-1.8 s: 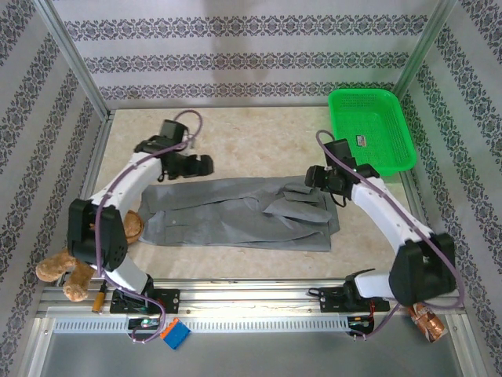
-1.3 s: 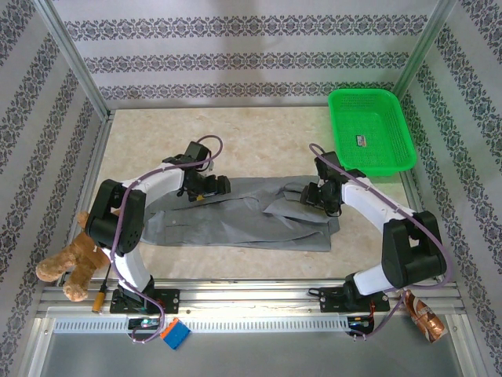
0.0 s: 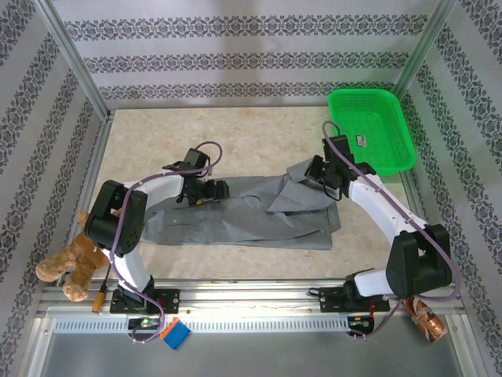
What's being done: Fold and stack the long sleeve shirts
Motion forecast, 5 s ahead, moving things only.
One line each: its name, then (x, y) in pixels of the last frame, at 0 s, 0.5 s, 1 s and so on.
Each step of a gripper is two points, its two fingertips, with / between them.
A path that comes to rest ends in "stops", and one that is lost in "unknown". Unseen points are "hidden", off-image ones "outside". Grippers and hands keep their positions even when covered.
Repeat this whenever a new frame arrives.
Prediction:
gray long sleeve shirt: (244, 210) (251, 199) (253, 190) (252, 186) (252, 191) (248, 200) (246, 205) (244, 208) stops
robot's left gripper: (205, 200)/(225, 196) (206, 200)/(226, 196) (206, 200)/(226, 196) (206, 200)/(226, 196) (206, 199)/(226, 195) (207, 197)/(228, 193) (212, 172)/(233, 167) (208, 171)/(228, 165) (203, 181)/(224, 175) (194, 183)/(215, 175) (183, 188)/(203, 177)
robot's right gripper: (314, 171)/(314, 171) (307, 130)/(307, 130) (299, 87)/(299, 87) (294, 78)/(294, 78) (296, 91)/(296, 91) (296, 140)/(296, 141) (290, 146)/(290, 146) (267, 175)/(268, 175) (250, 169)/(250, 169) (225, 186)/(225, 186) (203, 194)/(203, 194)

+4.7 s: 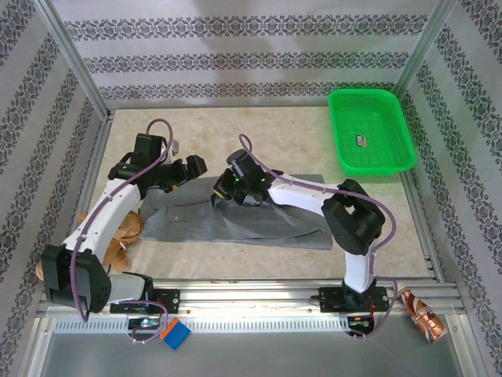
robot's left gripper: (185, 180)/(205, 170) (177, 189)/(198, 178) (170, 191)/(193, 180) (184, 207)/(206, 197) (192, 195)/(209, 191) (192, 204)/(200, 202) (192, 182)/(203, 178) (190, 184)/(204, 176) (193, 185)/(206, 178) (195, 185)/(205, 182) (197, 192)/(199, 192)
robot's right gripper: (215, 190)/(215, 190) (195, 190)/(195, 191) (196, 183)/(207, 197) (258, 164)/(270, 172) (276, 188)/(283, 191) (275, 193)/(281, 195) (256, 212)/(262, 212) (254, 233)/(259, 230) (257, 232)/(262, 228) stops

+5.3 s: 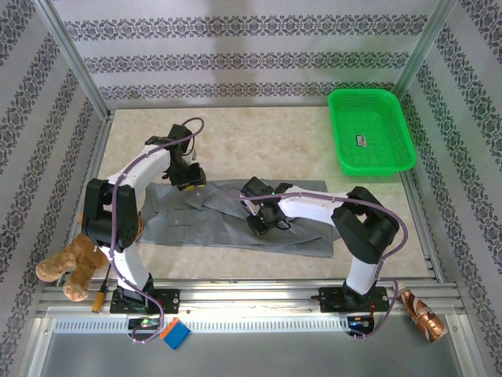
gray long sleeve shirt: (242, 216) (242, 216) (242, 216) (242, 215) (242, 213) (242, 211) (243, 207) (247, 198) (248, 199) (247, 203) (246, 213)
robot's left gripper: (193, 187)/(202, 185) (191, 183)/(203, 181) (192, 190)/(202, 189) (187, 196)/(200, 195) (193, 196)/(200, 195) (209, 147)/(210, 147) (206, 125)/(206, 124) (220, 91)/(221, 91) (236, 93)/(237, 92) (258, 130)/(259, 131) (250, 229)/(250, 229)
robot's right gripper: (256, 229)/(261, 226) (257, 218)/(267, 213) (269, 198)/(282, 195) (270, 195)/(284, 193) (270, 195)/(284, 193) (275, 191)/(289, 190) (285, 184)/(300, 185) (290, 189)/(304, 190) (304, 182)/(318, 186) (317, 175)/(330, 181) (312, 164)/(324, 170)

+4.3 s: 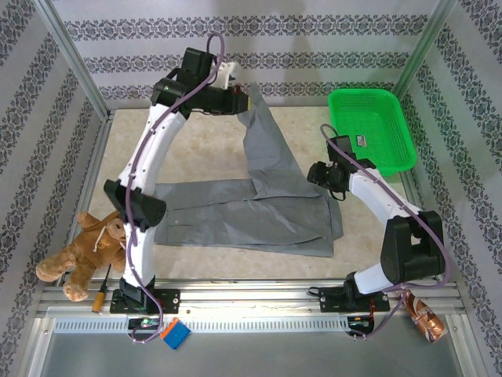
gray long sleeve shirt: (248, 200) (246, 210) (245, 216) (245, 209) (243, 207) (244, 207) (244, 207) (244, 207) (244, 207) (241, 204) (227, 185)
robot's left gripper: (248, 106)/(248, 106) (253, 208)/(254, 209) (248, 237)/(248, 237) (232, 205)/(232, 205) (189, 177)/(190, 177) (179, 190)/(179, 189) (176, 196)/(176, 196) (174, 193)/(175, 192) (157, 165)/(173, 159) (173, 204)/(177, 202) (181, 216)/(186, 214)
robot's right gripper: (313, 177)/(326, 182) (318, 170)/(331, 175) (280, 179)/(287, 181) (274, 180)/(283, 183) (269, 172)/(282, 176) (264, 161)/(280, 164) (260, 164)/(276, 167) (270, 179)/(286, 182) (281, 190)/(295, 194) (279, 198)/(289, 204) (260, 144)/(268, 153)

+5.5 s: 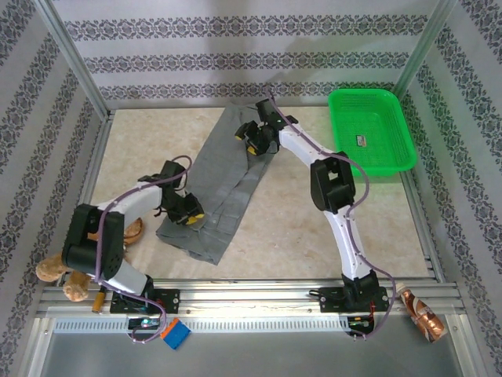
gray long sleeve shirt: (223, 182) (223, 182) (235, 186) (244, 189) (244, 189) (244, 189) (244, 189) (244, 190) (245, 181) (246, 165) (246, 162)
robot's left gripper: (196, 219)/(201, 216) (183, 193)/(189, 190) (197, 220)/(203, 217) (217, 224)/(225, 220) (186, 224)/(199, 219) (200, 246)/(211, 242) (205, 255)/(214, 251) (212, 255)/(212, 255) (213, 232)/(213, 232) (209, 187)/(209, 187) (212, 174)/(212, 174)
robot's right gripper: (239, 137)/(249, 148) (237, 180)/(250, 187) (239, 193)/(252, 199) (258, 197)/(274, 202) (246, 238)/(268, 238) (261, 256)/(283, 256) (262, 258)/(281, 258) (266, 260)/(266, 260) (264, 244)/(265, 244) (272, 190)/(272, 190) (271, 173)/(271, 173)

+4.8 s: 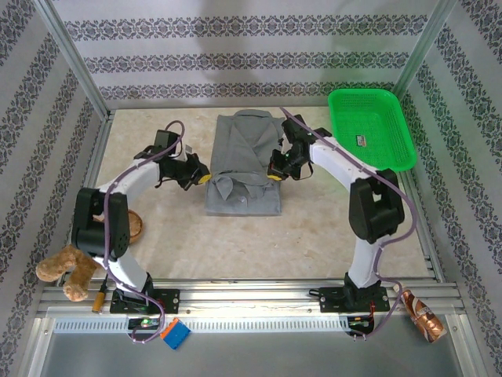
robot's left gripper: (210, 176)/(210, 176) (211, 170)/(217, 164) (193, 163)/(202, 153) (205, 208)/(215, 198) (208, 207)/(216, 197) (205, 177)/(215, 169) (207, 174)/(216, 170) (207, 176)/(216, 173) (211, 174)/(219, 171) (217, 174)/(219, 173) (219, 164)/(219, 164)
robot's right gripper: (270, 176)/(271, 176) (263, 154)/(273, 160) (271, 157)/(285, 164) (265, 200)/(281, 204) (267, 203)/(283, 206) (279, 177)/(294, 182) (270, 163)/(283, 166) (265, 167)/(278, 169) (265, 170)/(277, 172) (264, 169)/(275, 171) (269, 167)/(269, 167)

